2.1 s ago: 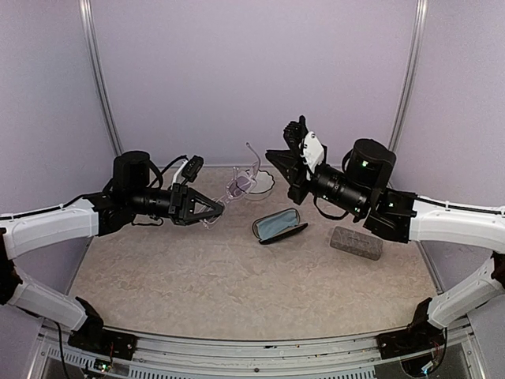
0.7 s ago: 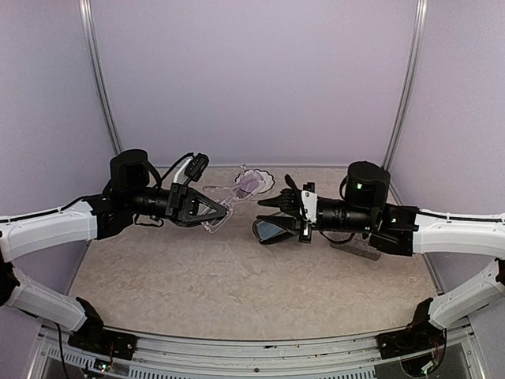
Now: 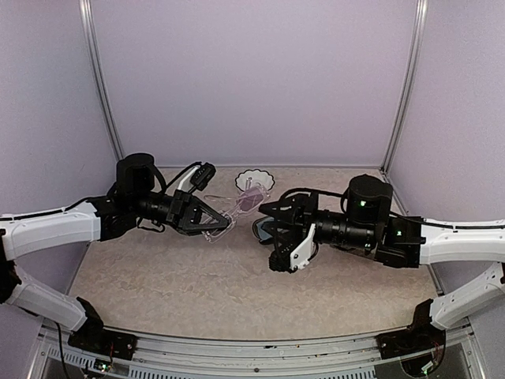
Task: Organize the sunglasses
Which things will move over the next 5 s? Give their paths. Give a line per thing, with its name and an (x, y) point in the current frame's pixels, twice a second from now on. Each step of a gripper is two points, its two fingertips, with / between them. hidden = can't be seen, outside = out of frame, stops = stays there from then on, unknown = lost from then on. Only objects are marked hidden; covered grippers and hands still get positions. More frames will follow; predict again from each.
pink sunglasses: (237, 211) (237, 212) (241, 216) (240, 224) (227, 233) (219, 238) (222, 205) (225, 193) (238, 185) (256, 200) (272, 219)
robot's left gripper: (227, 225)/(227, 224) (229, 229)/(228, 227) (228, 229)/(226, 222) (198, 187)/(196, 181) (213, 179)/(213, 179) (230, 185)/(230, 185) (233, 187)/(232, 187) (231, 185)/(230, 185) (228, 170)/(226, 171) (169, 150)/(172, 146) (145, 163)/(157, 158)
robot's right gripper: (262, 227)/(260, 209) (252, 212)/(251, 209) (256, 214)/(256, 213) (259, 232)/(259, 231) (246, 240)/(246, 238) (237, 250)/(237, 248) (242, 224)/(241, 222) (242, 214)/(242, 212) (254, 206)/(254, 204) (277, 209)/(277, 207) (290, 217)/(289, 215)

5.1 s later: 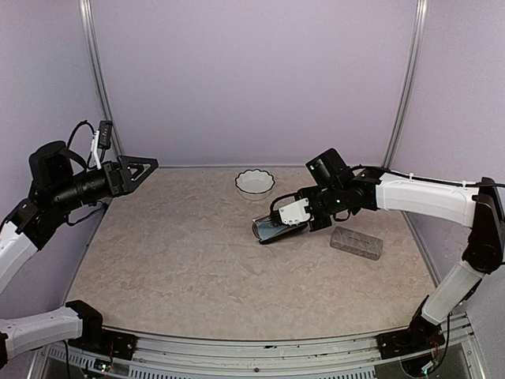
robot's left gripper: (143, 167)/(156, 163) (147, 184)/(162, 182) (151, 189)/(166, 187) (152, 189)/(168, 188) (152, 189)/(167, 187) (153, 187)/(168, 186) (163, 196)/(179, 193) (176, 205)/(194, 203) stops
robot's right gripper: (294, 218)/(293, 216) (298, 222)/(298, 221) (296, 223)/(295, 223) (293, 226)/(293, 224) (293, 228)/(290, 220) (292, 215)/(289, 199) (300, 166)/(320, 139) (280, 162)/(305, 153) (254, 190)/(279, 182) (256, 213)/(280, 204) (256, 214)/(280, 206)

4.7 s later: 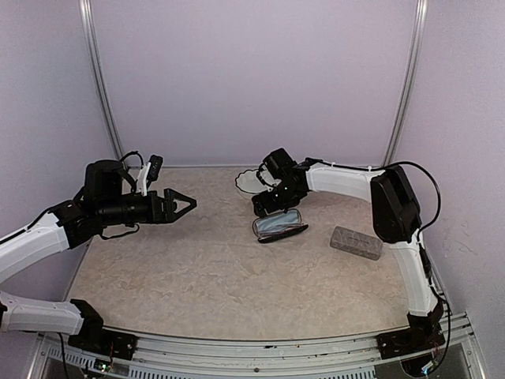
pink sunglasses: (280, 231) (281, 231) (285, 235) (289, 242) (289, 247) (288, 248) (287, 249) (287, 249) (287, 249) (290, 247) (294, 242)
black glasses case with blue lining: (279, 226) (279, 226) (283, 231) (287, 237) stops
robot's left gripper: (176, 205)/(195, 203) (176, 204)/(194, 202) (174, 203)/(193, 200) (173, 201)/(191, 199) (174, 203)/(192, 200) (184, 206)/(203, 204) (218, 199)/(239, 197) (257, 203)/(261, 202) (274, 212)/(274, 212) (274, 233)/(274, 233) (271, 251)/(271, 251)
robot's right gripper: (256, 213)/(280, 204) (255, 217)/(280, 209) (258, 221)/(282, 213) (262, 228)/(286, 219) (266, 231)/(289, 223) (274, 231)/(299, 223) (291, 257)/(300, 253) (296, 266)/(296, 266) (297, 266)/(298, 266) (304, 257)/(305, 257) (304, 246)/(305, 246)

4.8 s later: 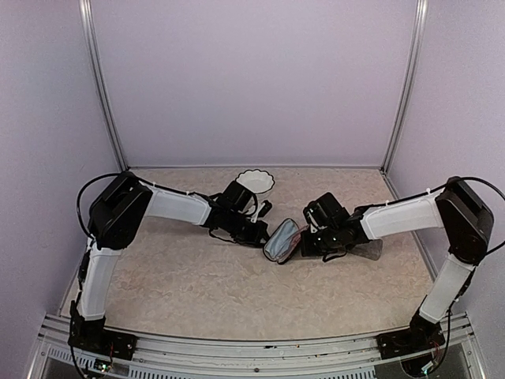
black glasses case with blue lining: (286, 241) (289, 242) (290, 237) (286, 235) (283, 236) (282, 237) (279, 240) (271, 247) stops
robot's left gripper: (271, 245)/(271, 245) (276, 256)/(276, 256) (275, 242)/(275, 242) (273, 241)/(273, 241) (278, 245)/(278, 245) (279, 248)/(279, 248) (269, 247)/(269, 247) (258, 234)/(260, 234) (216, 200)/(240, 200) (148, 171)/(179, 164) (122, 193)/(153, 194)
robot's right gripper: (303, 249)/(304, 249) (306, 246)/(306, 246) (305, 242)/(306, 241) (299, 238)/(299, 238) (286, 231)/(286, 231) (281, 229)/(282, 229) (280, 232)/(280, 232) (294, 222)/(296, 222) (327, 194)/(350, 192) (367, 192)/(398, 189) (374, 208)/(403, 204)

